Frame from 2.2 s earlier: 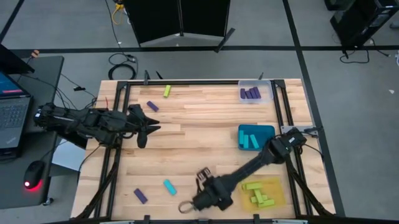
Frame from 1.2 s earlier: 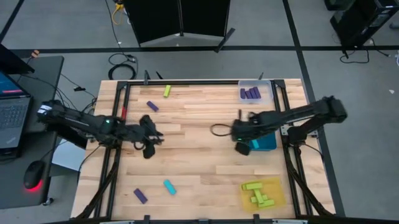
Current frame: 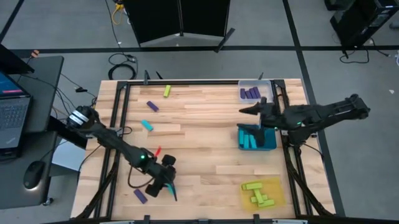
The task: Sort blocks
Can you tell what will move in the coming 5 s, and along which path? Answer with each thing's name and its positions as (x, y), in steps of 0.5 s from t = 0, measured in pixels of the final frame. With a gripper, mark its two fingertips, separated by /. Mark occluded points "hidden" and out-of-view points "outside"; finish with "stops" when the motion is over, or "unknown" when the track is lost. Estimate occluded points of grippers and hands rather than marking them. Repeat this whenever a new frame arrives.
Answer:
teal block: (170, 187) (170, 187) (170, 187) (186, 164) (207, 147) (236, 138) (250, 132) stops
robot's left gripper: (173, 177)/(168, 186) (173, 180)/(168, 189) (173, 180)/(168, 188) (178, 171)/(176, 174) (210, 129)/(210, 133) (242, 126)/(241, 131) (247, 128)/(247, 137) (235, 122)/(236, 129) (178, 109)/(180, 112) (157, 101)/(159, 104) (149, 98)/(150, 101)
robot's right gripper: (237, 125)/(239, 112) (245, 122)/(245, 106) (243, 122)/(244, 106) (243, 120)/(245, 104) (236, 121)/(238, 105) (243, 121)/(245, 102) (241, 122)/(243, 104) (239, 124)/(240, 106) (206, 115)/(210, 102) (163, 128)/(167, 116) (142, 130)/(147, 119)

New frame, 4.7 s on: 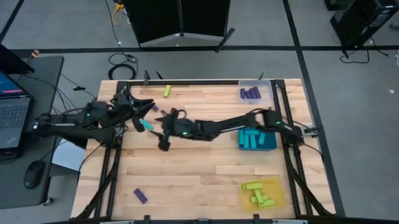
robot's left gripper: (153, 100)/(155, 103) (147, 98)/(148, 101) stops
robot's right gripper: (151, 130)/(155, 119) (144, 131)/(150, 121) (145, 130)/(151, 119) (146, 135)/(151, 124) (147, 134)/(152, 124) (145, 130)/(152, 120) (147, 133)/(153, 122) (148, 135)/(153, 125) stops

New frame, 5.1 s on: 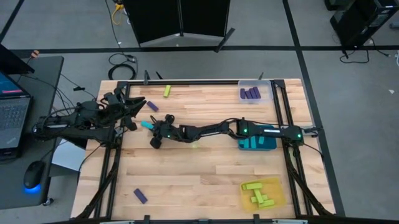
teal block: (148, 125) (146, 128) (147, 129) (149, 129) hidden (194, 127) (241, 132) (257, 138) (261, 138) (264, 138) (264, 138)
robot's left gripper: (145, 98)/(147, 101) (146, 98)/(147, 101) (145, 98)/(147, 101) (145, 98)/(147, 101) (146, 98)/(147, 101) (146, 98)/(147, 102) (157, 113)/(157, 117) (162, 154)/(161, 161) (149, 177)/(145, 189) (142, 188)/(138, 200) (143, 188)/(141, 195)
robot's right gripper: (150, 131)/(152, 128) (148, 133)/(150, 129) (147, 134)/(149, 129) (153, 132)/(154, 127) (175, 134)/(175, 129) (194, 127)/(194, 122) (245, 136)/(247, 132) (258, 139)/(261, 132) (252, 134)/(256, 125) (244, 128)/(248, 118) (242, 126)/(246, 117)

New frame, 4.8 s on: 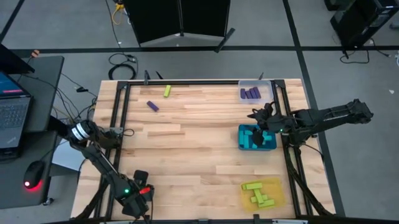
purple block: hidden hidden hidden (227, 92) (249, 86) (245, 85) (242, 93) stops
robot's left gripper: (143, 187)/(139, 199) (146, 184)/(144, 189) (192, 134)/(193, 138) (229, 91)/(231, 95) (252, 84)/(253, 87) (247, 81)/(251, 86) (243, 76)/(248, 83) (226, 76)/(227, 79) (168, 84)/(168, 87) (153, 89)/(154, 91) (153, 89)/(153, 91)
robot's right gripper: (243, 126)/(247, 117) (239, 125)/(242, 116) (245, 110)/(247, 97) (251, 106)/(252, 92) (244, 108)/(246, 94) (238, 110)/(240, 97) (236, 111)/(238, 98) (229, 111)/(232, 99) (188, 101)/(192, 92) (161, 110)/(164, 102) (153, 113)/(158, 105)

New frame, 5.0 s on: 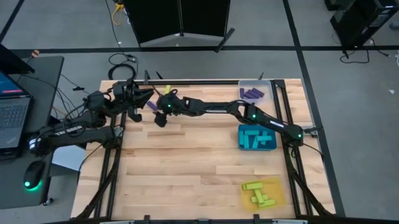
robot's left gripper: (153, 89)/(153, 91) (158, 91)/(159, 93) (158, 89)/(159, 91) (158, 88)/(159, 90) (157, 87)/(159, 89) (158, 88)/(159, 91) (158, 89)/(159, 91) (158, 93)/(160, 95) (142, 98)/(145, 99) (143, 99)/(144, 99) (144, 101)/(144, 101)
robot's right gripper: (153, 113)/(158, 105) (150, 110)/(154, 102) (160, 96)/(166, 91) (162, 87)/(169, 84) (162, 84)/(169, 83) (161, 87)/(168, 85) (155, 107)/(158, 99) (155, 111)/(158, 102) (156, 108)/(159, 99) (158, 103)/(162, 94) (162, 96)/(167, 89)

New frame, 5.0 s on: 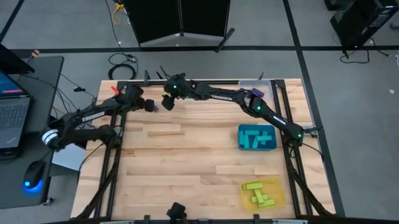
purple block: (153, 106) (153, 106) hidden (168, 110) hidden (176, 112) (176, 113) (172, 113) (175, 108) (202, 100) (248, 92)
robot's left gripper: (144, 101)/(144, 101) (145, 103)/(145, 103) (149, 104)/(149, 104) (170, 99)/(170, 99) (165, 91)/(165, 91) stops
robot's right gripper: (162, 96)/(167, 89) (161, 92)/(166, 84) (160, 86)/(165, 76) (164, 88)/(169, 78) (171, 115)/(173, 106) (177, 117)/(180, 109) (176, 120)/(179, 112) (176, 116)/(178, 113) (174, 112)/(175, 108) (205, 103)/(207, 99) (247, 92)/(250, 91)

